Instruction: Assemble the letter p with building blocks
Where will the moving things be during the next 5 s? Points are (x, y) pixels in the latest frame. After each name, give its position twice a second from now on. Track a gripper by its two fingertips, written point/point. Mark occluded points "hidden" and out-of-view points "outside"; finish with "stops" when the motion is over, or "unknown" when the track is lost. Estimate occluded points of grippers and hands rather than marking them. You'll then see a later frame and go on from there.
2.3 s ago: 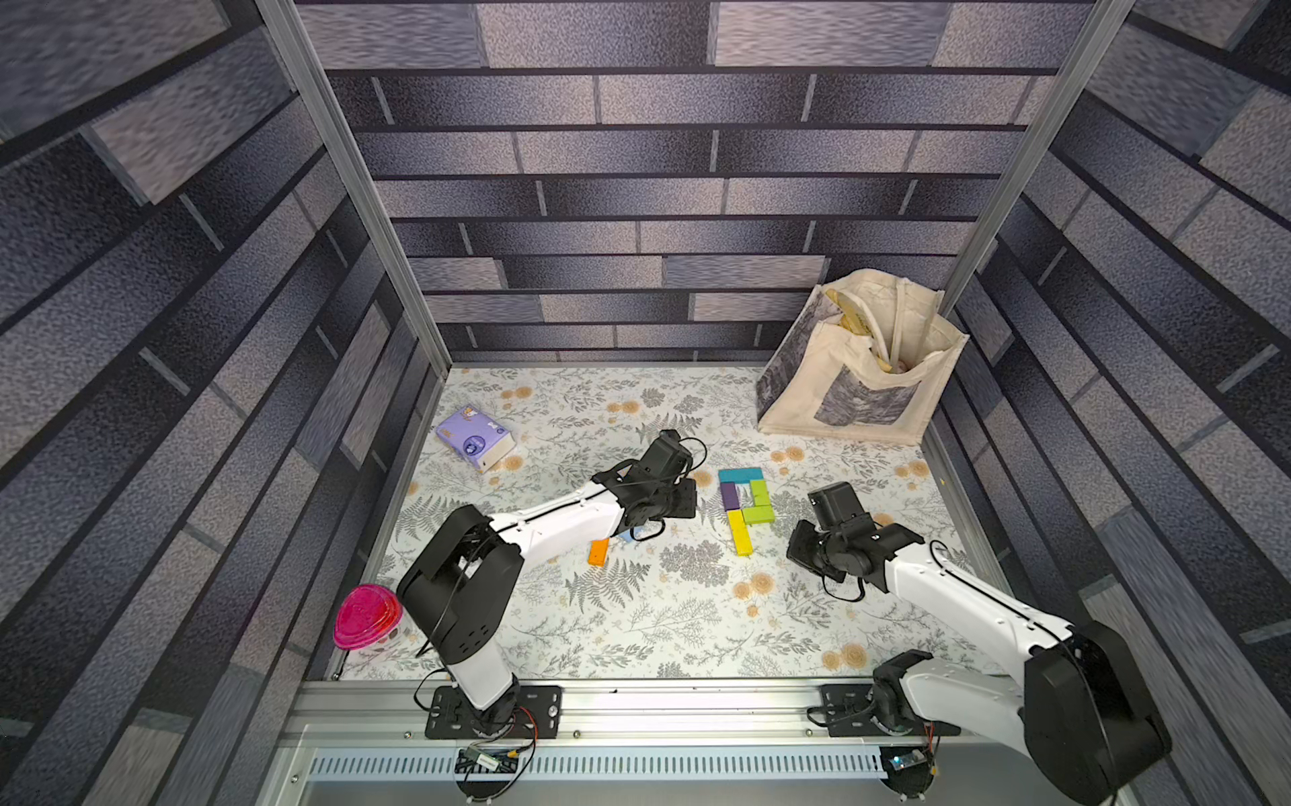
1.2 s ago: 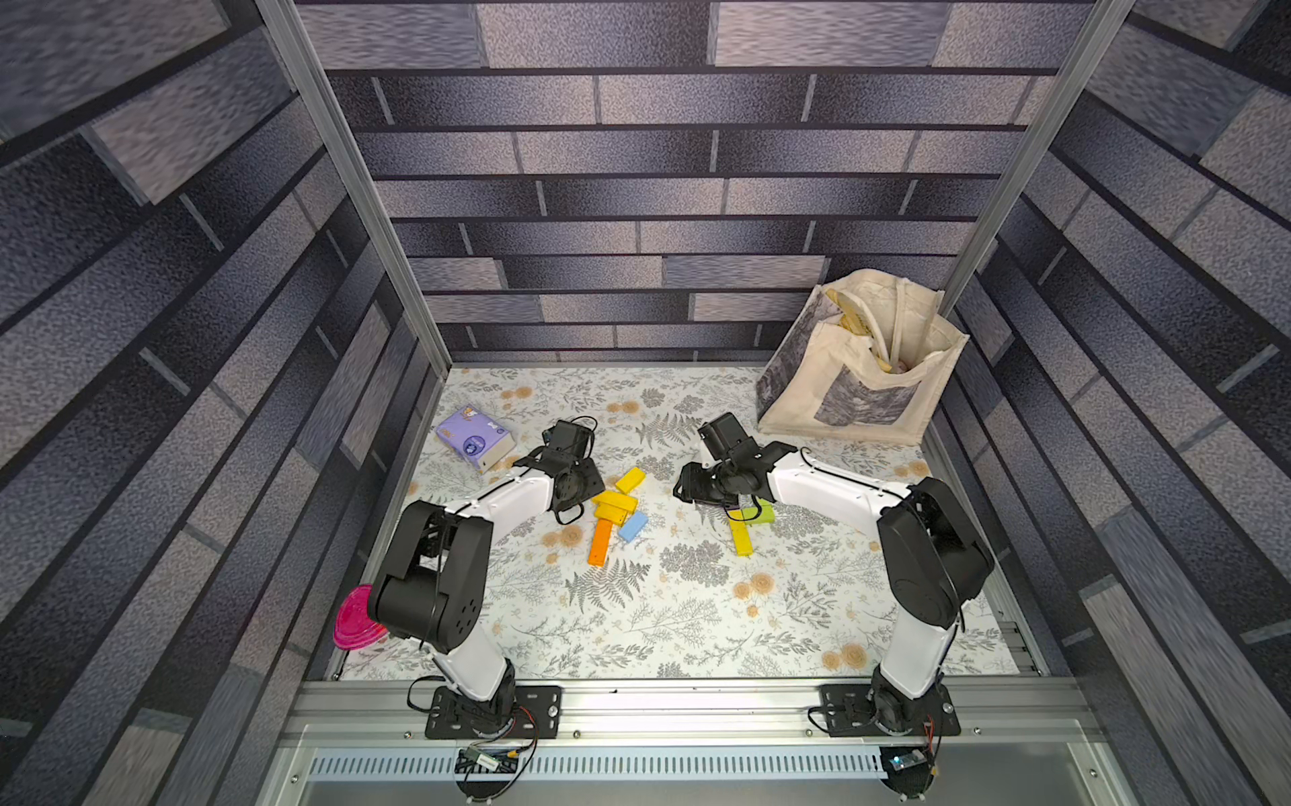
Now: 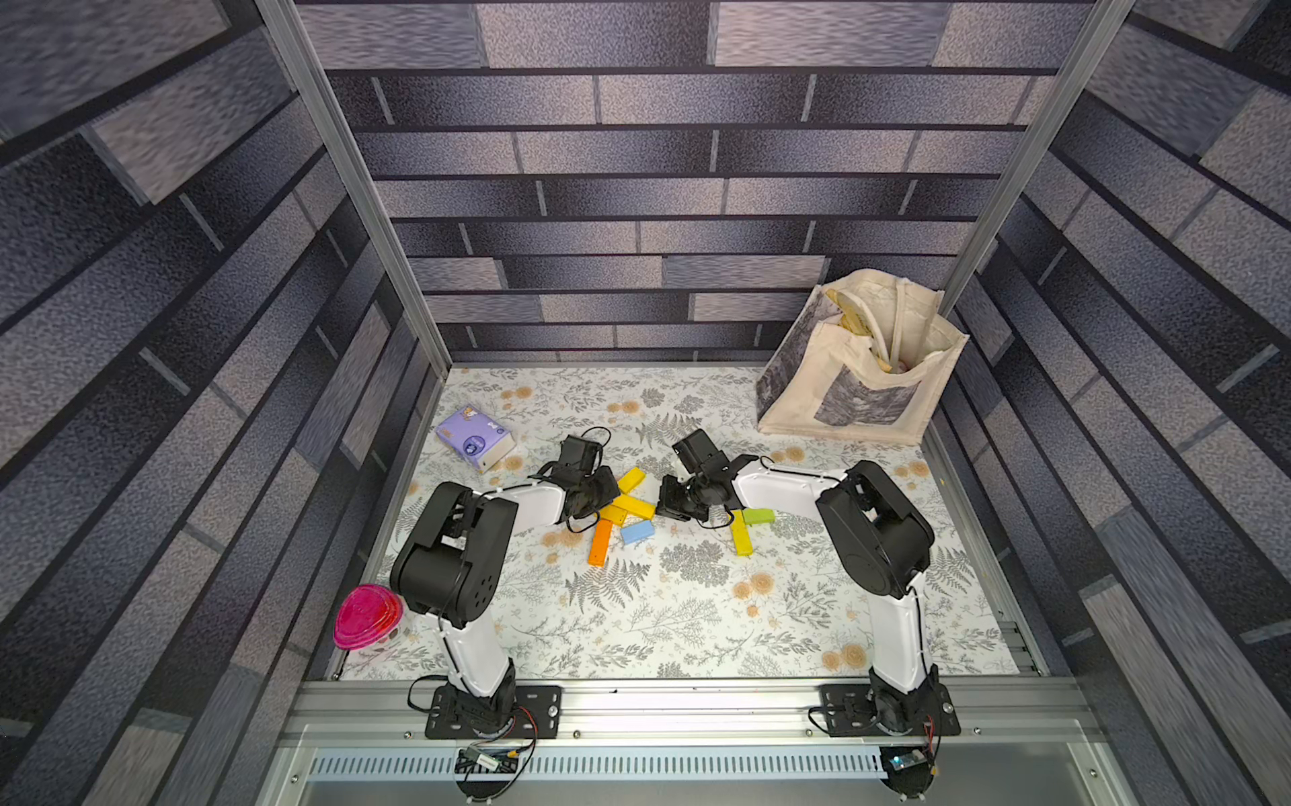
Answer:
robot's left gripper: (612, 493)/(613, 493) (620, 495)/(620, 494) (629, 493)/(629, 493) (624, 493)/(625, 493) (603, 500)/(612, 493) (582, 485)/(604, 475) (616, 466)/(643, 467) (614, 465)/(641, 469) (620, 472)/(646, 477) (626, 472)/(639, 474) (660, 499)/(674, 501)
robot's right gripper: (656, 511)/(656, 511) (665, 513)/(665, 513) (674, 505)/(675, 505) (672, 498)/(672, 498) (675, 494)/(680, 495) (670, 455)/(689, 457) (729, 428)/(756, 432) (744, 467)/(771, 471) (743, 470)/(770, 474) stops

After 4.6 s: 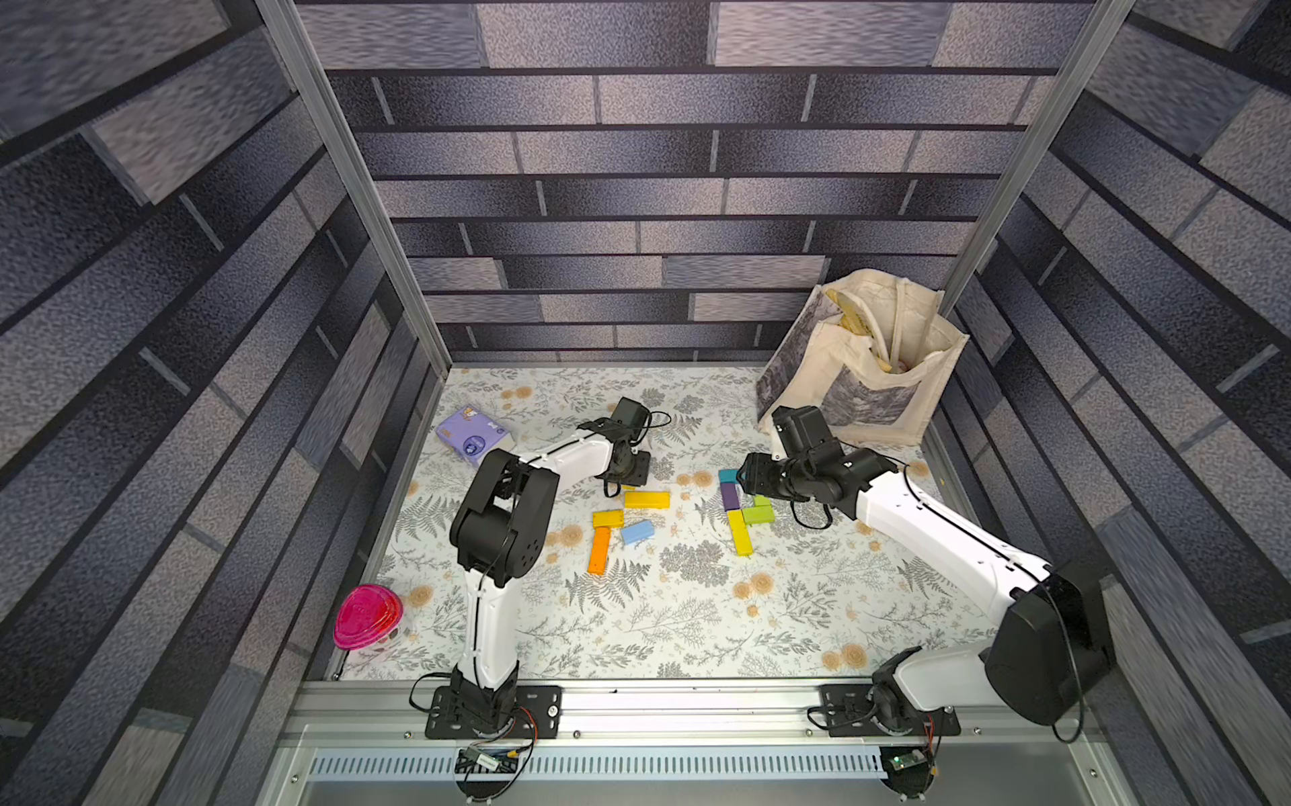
robot's left gripper: (626, 474)/(639, 475) (663, 513)/(677, 515) (661, 537)/(676, 538) (657, 534)/(672, 534) (651, 531)/(679, 530) (631, 531)/(652, 526) (642, 528)/(645, 528) (650, 530)/(650, 530) stops
robot's right gripper: (739, 474)/(766, 479) (740, 475)/(767, 480) (752, 492)/(779, 498) (753, 496)/(780, 502) (747, 500)/(774, 507) (710, 534)/(720, 537) (691, 535)/(692, 536) (672, 534)/(672, 534) (671, 529)/(671, 529) stops

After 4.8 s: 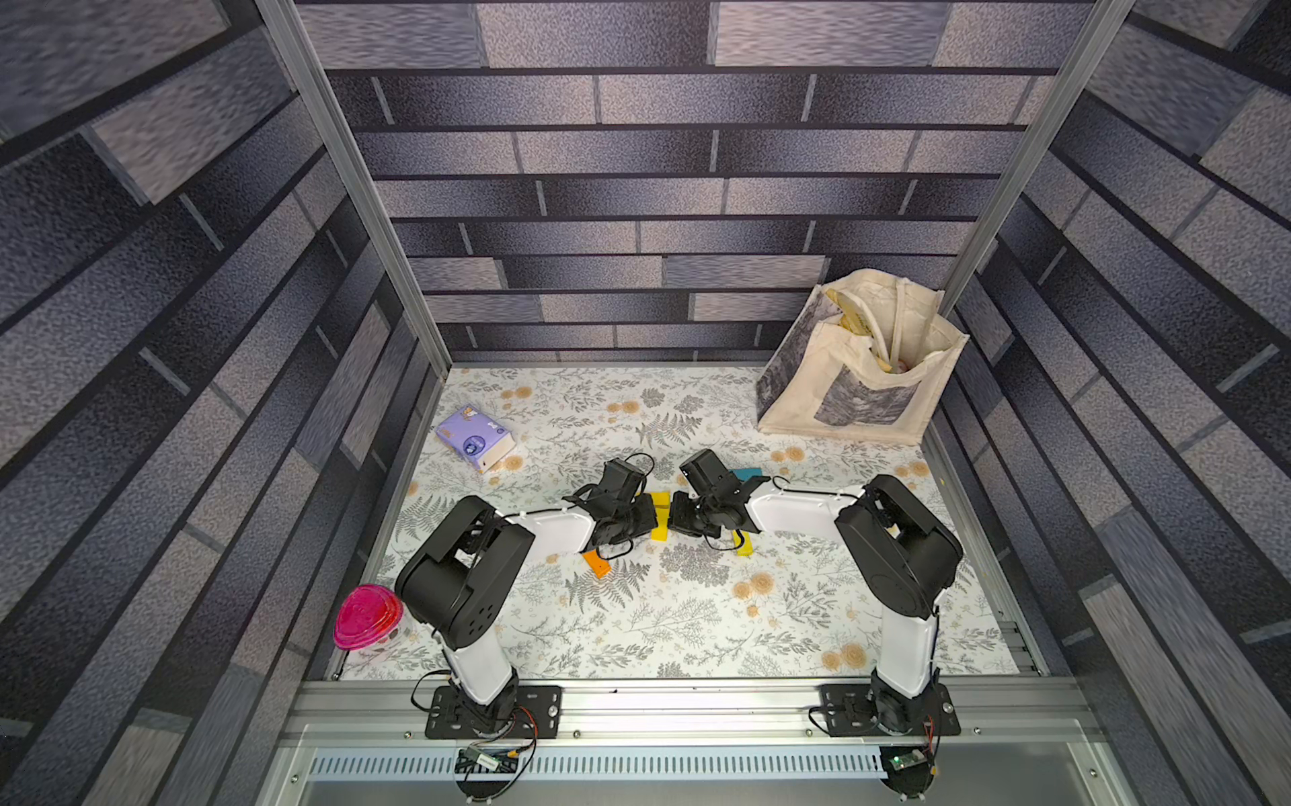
robot's left gripper: (651, 521)/(652, 521) (651, 521)/(652, 520) (652, 520)/(652, 519) (650, 518)/(650, 518) (616, 513)/(622, 511) (583, 521)/(602, 517) (579, 506)/(587, 504) (592, 503)/(593, 503) (597, 524)/(597, 524) (600, 531)/(600, 531) (609, 528)/(610, 528)
robot's right gripper: (670, 524)/(670, 524) (672, 519)/(672, 520) (672, 517)/(672, 517) (683, 525)/(683, 525) (685, 514)/(686, 514) (687, 505)/(687, 505) (698, 511)/(698, 511) (698, 511)/(699, 511) (698, 515)/(699, 515) stops

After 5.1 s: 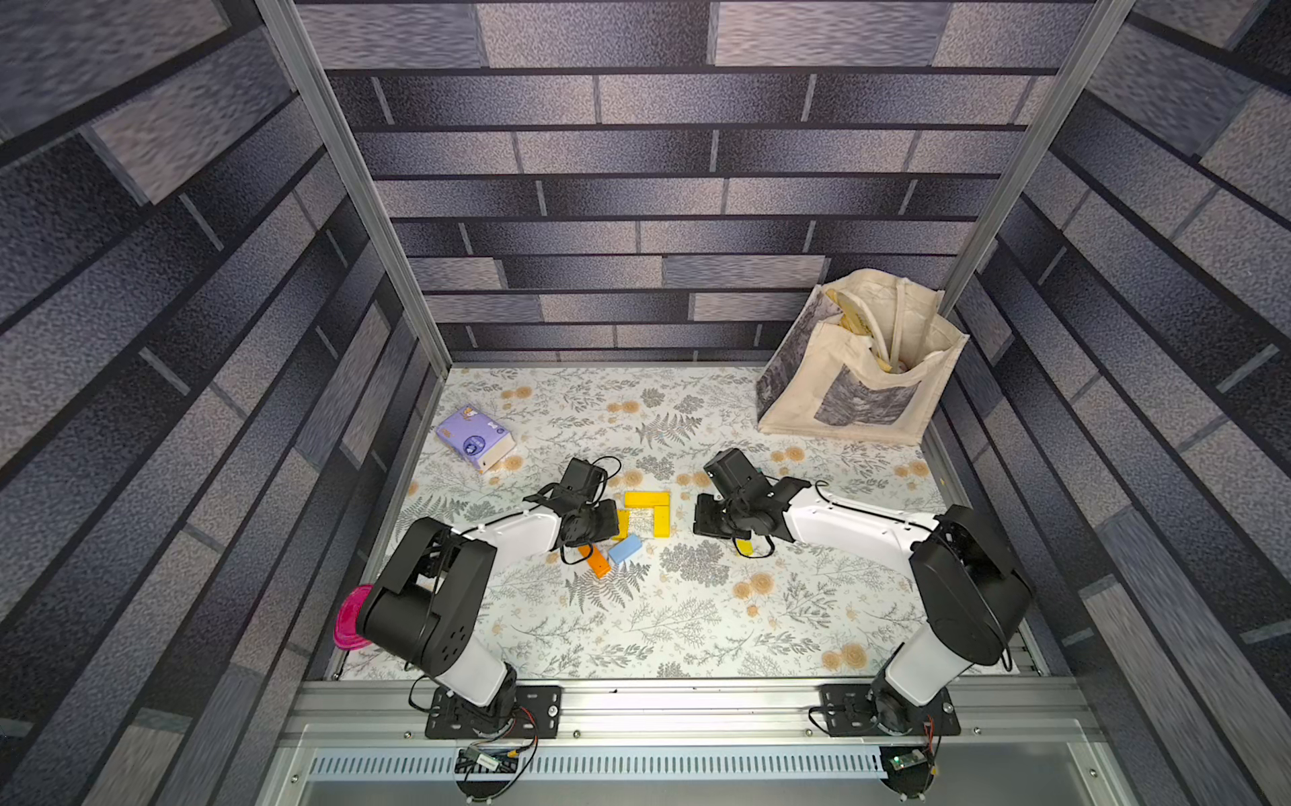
robot's right gripper: (696, 523)/(697, 523) (695, 525)/(696, 525) (660, 520)/(660, 520) (641, 528)/(641, 528) (639, 528)/(639, 528) (643, 534)/(643, 534) (642, 542)/(642, 542) (631, 550)/(632, 550) (645, 541)/(645, 541) stops

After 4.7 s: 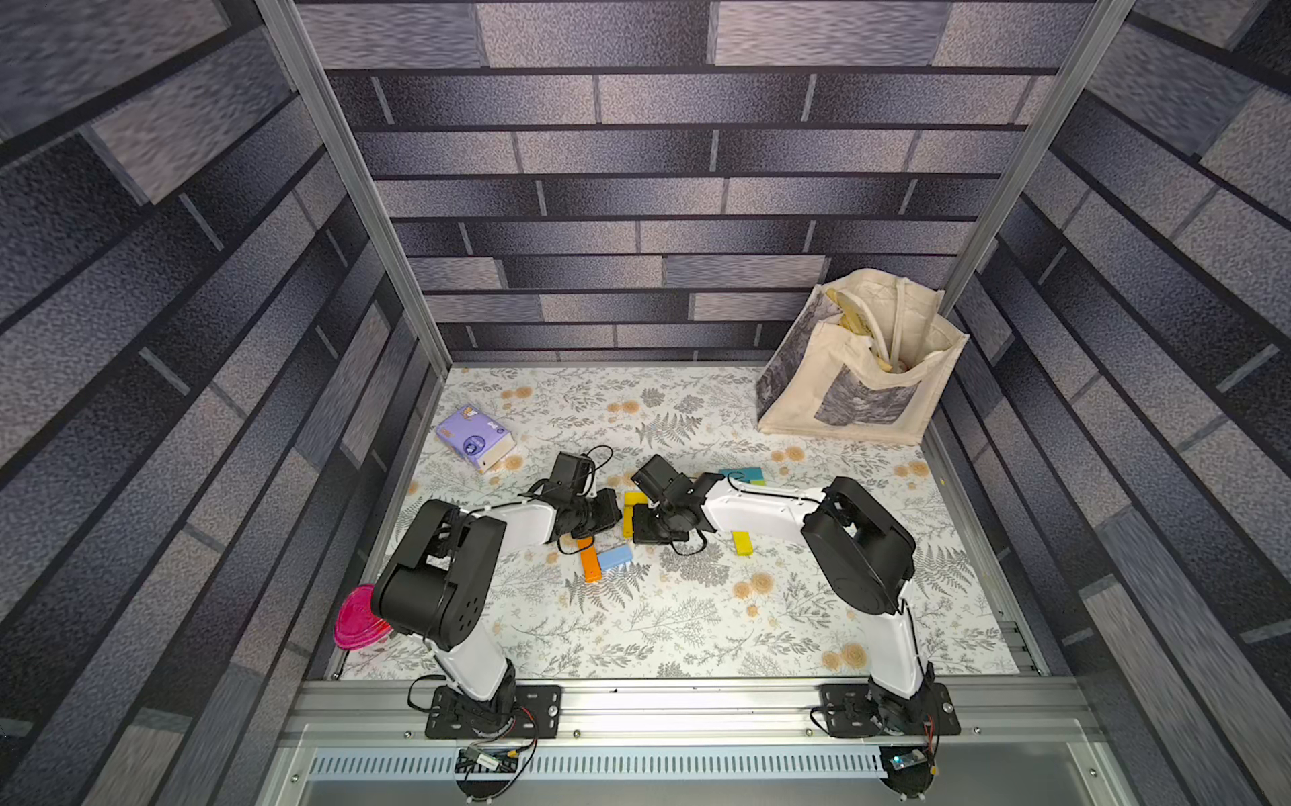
robot's left gripper: (619, 515)/(619, 515) (615, 519)/(616, 519) (614, 522)/(615, 521) (615, 522)/(615, 522) (618, 520)/(618, 520) (620, 518)/(621, 518) (620, 518)/(620, 518) (597, 512)/(602, 510) (595, 542)/(599, 540) (596, 558)/(597, 558) (599, 559)/(600, 558)

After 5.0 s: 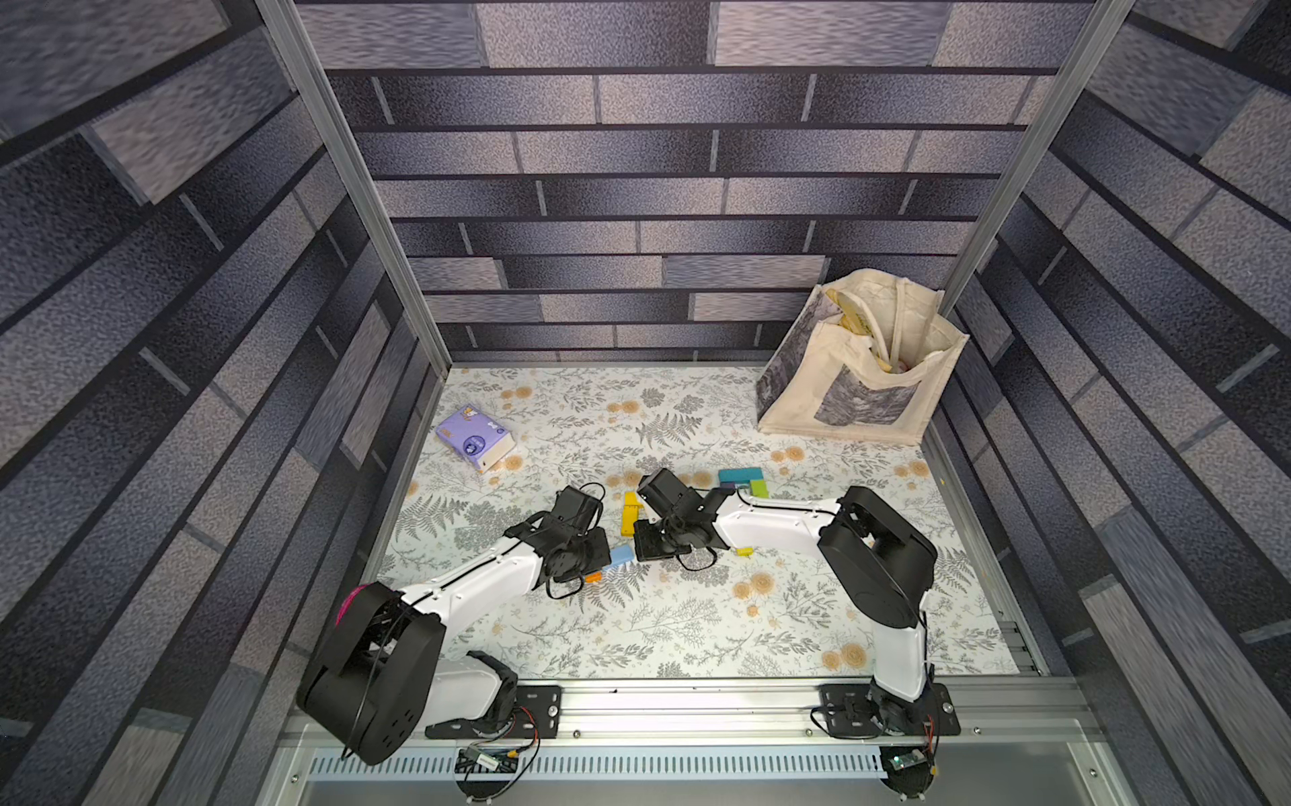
light blue block: (619, 554) (619, 554) (619, 554) (621, 555) (626, 560) (640, 563) (649, 564) (650, 564) (653, 564) stops
robot's left gripper: (599, 559)/(600, 558) (600, 557)/(601, 557) (594, 552)/(594, 551) (599, 558)/(599, 557) (603, 561)/(604, 561) (625, 561)/(626, 561) (634, 555)/(634, 555) (629, 552)/(630, 552) (632, 559)/(633, 559) (638, 558)/(638, 557) (641, 553)/(641, 552)
robot's right gripper: (635, 551)/(636, 551) (634, 554)/(635, 553) (634, 554)/(635, 554) (634, 554)/(635, 554) (638, 557)/(638, 557) (660, 565)/(661, 565) (672, 557)/(673, 557) (683, 563)/(683, 563) (674, 569)/(674, 569) (672, 569)/(672, 569) (675, 556)/(675, 556)

